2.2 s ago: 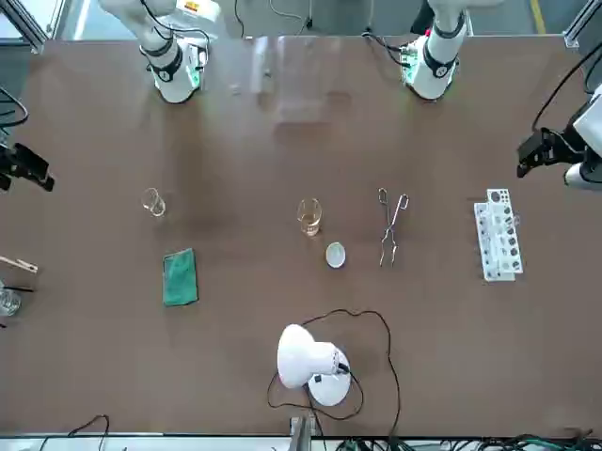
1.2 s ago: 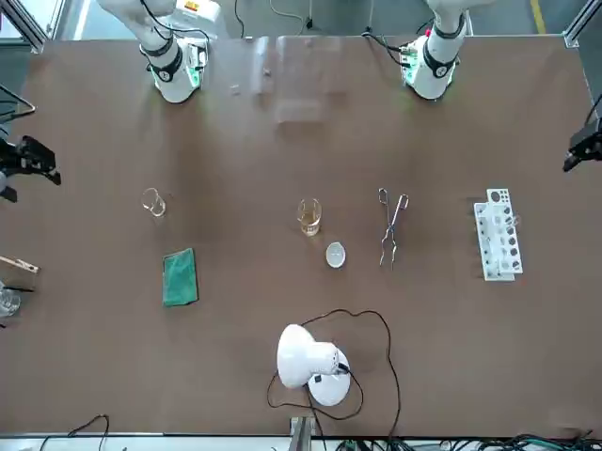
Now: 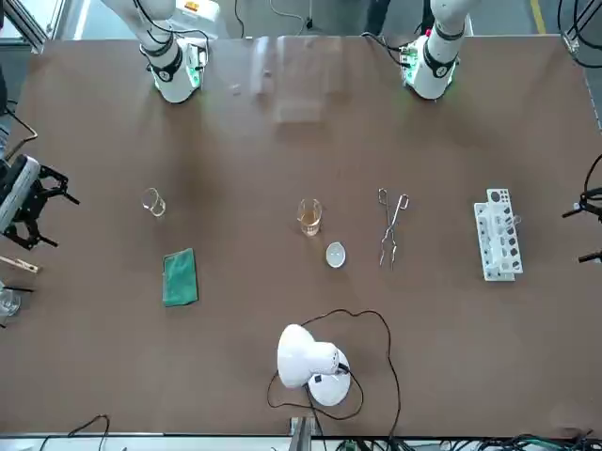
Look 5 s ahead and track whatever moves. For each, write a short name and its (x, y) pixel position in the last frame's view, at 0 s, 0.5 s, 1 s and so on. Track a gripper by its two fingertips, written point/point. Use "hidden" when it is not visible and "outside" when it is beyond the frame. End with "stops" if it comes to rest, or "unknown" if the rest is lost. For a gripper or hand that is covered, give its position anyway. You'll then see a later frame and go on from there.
left gripper: (79, 203)/(57, 245) (98, 210)/(86, 250) (115, 209)/(107, 247) (123, 199)/(116, 234) (128, 187)/(123, 220) (139, 181)/(136, 213) (146, 179)/(144, 210) (149, 183)/(147, 215) (152, 186)/(150, 219) (157, 187)/(155, 219) (160, 186)/(158, 219)
right gripper: (563, 216)/(578, 260) (549, 212)/(561, 253) (530, 211)/(539, 250) (515, 211)/(522, 248) (503, 211)/(509, 247) (495, 213)/(499, 243) (499, 212)/(502, 241) (499, 217)/(502, 236) stops

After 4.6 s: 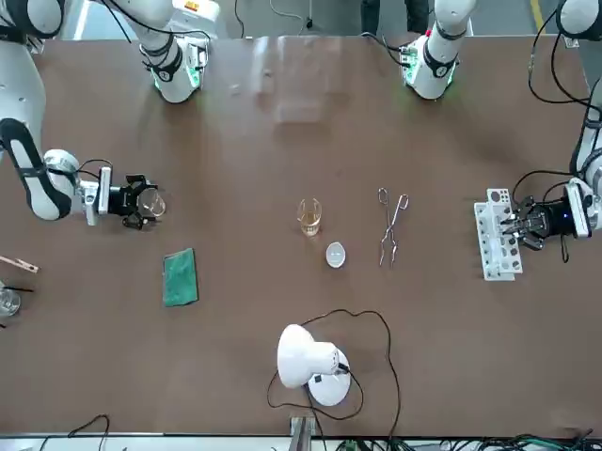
small clear glass beaker: (154, 202) (154, 202) (154, 202) (154, 202) (154, 202) (154, 200) (156, 201) (161, 201) (168, 201) (186, 204) (201, 207)
glass test tube: (505, 224) (505, 224) (505, 224) (508, 223) (511, 222) (513, 221) (514, 221) (514, 220) stops
left gripper: (158, 187)/(156, 219) (161, 186)/(159, 219) (165, 187)/(163, 219) (166, 190)/(165, 217) (166, 194)/(165, 212) (165, 196)/(165, 210) (167, 198)/(167, 211) (173, 198)/(173, 211) (181, 198)/(181, 211) (199, 201)/(199, 215) (214, 204)/(214, 218)
right gripper: (500, 222)/(502, 232) (500, 222)/(502, 232) (500, 221)/(502, 231) (502, 220)/(504, 230) (504, 218)/(506, 229) (506, 218)/(508, 228) (505, 217)/(507, 228) (507, 216)/(508, 226) stops

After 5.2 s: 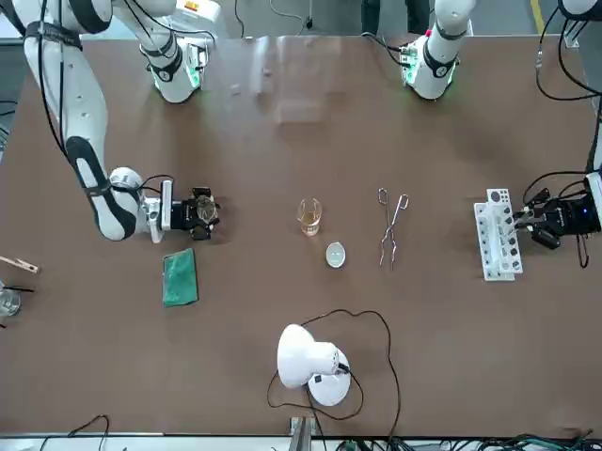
small clear glass beaker: (207, 209) (225, 204) (230, 202) (237, 204) (241, 206) stops
glass test tube: (519, 220) (516, 222) (501, 231) (463, 230) (425, 231) (390, 237) (369, 232) (355, 223) (347, 216) (341, 210) (339, 209)
left gripper: (220, 206)/(220, 220) (237, 200)/(237, 215) (243, 198)/(243, 213) (249, 201)/(248, 216) (252, 202)/(251, 217) stops
right gripper: (513, 216)/(515, 226) (508, 218)/(510, 228) (490, 226)/(491, 238) (452, 224)/(452, 236) (415, 225)/(414, 237) (380, 231)/(378, 241) (358, 227)/(357, 237) (344, 218)/(343, 227) (336, 211)/(335, 221) (329, 205)/(329, 215) (326, 204)/(326, 215)

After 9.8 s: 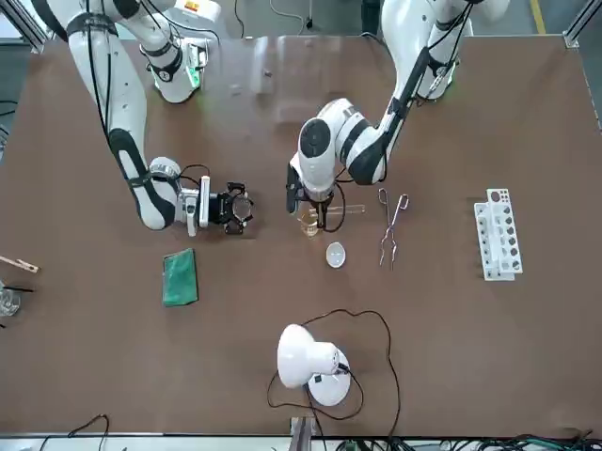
small clear glass beaker: (242, 206) (242, 206) (242, 206) (242, 206) (242, 206) (242, 206) (242, 206) (242, 206) (242, 206) (248, 203) (266, 195)
glass test tube: (335, 211) (335, 211) (336, 211) (337, 211) (339, 211) (339, 211) (338, 210) (342, 213) (347, 208) (356, 205) (372, 211)
left gripper: (253, 202)/(253, 217) (253, 202)/(253, 217) (253, 202)/(253, 217) (253, 202)/(253, 217) (253, 202)/(253, 217) (253, 202)/(253, 217) (253, 202)/(253, 217) (253, 202)/(253, 217) (254, 203)/(253, 217) (259, 199)/(259, 214) (278, 191)/(277, 206)
right gripper: (318, 208)/(319, 218) (318, 208)/(319, 218) (319, 208)/(320, 218) (320, 208)/(321, 219) (322, 209)/(323, 219) (322, 208)/(323, 218) (322, 208)/(322, 218) (325, 211)/(326, 221) (328, 208)/(330, 218) (335, 207)/(336, 217) (348, 211)/(347, 223)

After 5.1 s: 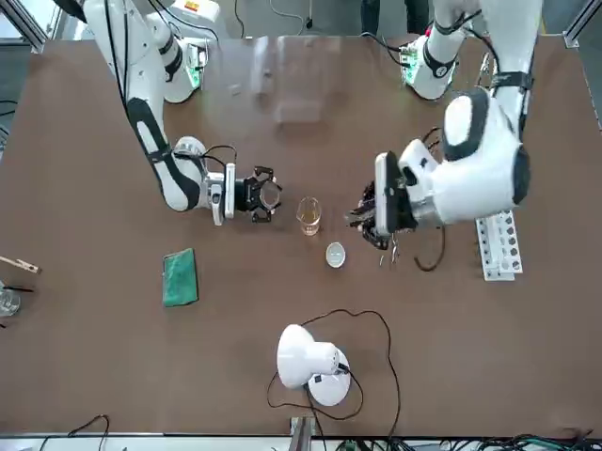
small clear glass beaker: (270, 194) (286, 190) (299, 185) (310, 179) (314, 179) (315, 181) (316, 184) stops
glass test tube: (375, 212) (408, 203) (448, 191) (488, 192) (506, 196) (516, 202) (517, 212) (518, 220) (517, 225) stops
left gripper: (281, 189)/(280, 204) (298, 184)/(295, 199) (311, 179)/(309, 195) (323, 172)/(320, 187) (327, 171)/(323, 187) (329, 173)/(325, 188) (329, 177)/(325, 190) stops
right gripper: (350, 212)/(349, 224) (395, 196)/(394, 209) (439, 178)/(437, 190) (482, 174)/(481, 186) (504, 178)/(503, 188) (519, 183)/(518, 193) (521, 196)/(520, 207) (521, 208)/(521, 218) (519, 213)/(519, 223) stops

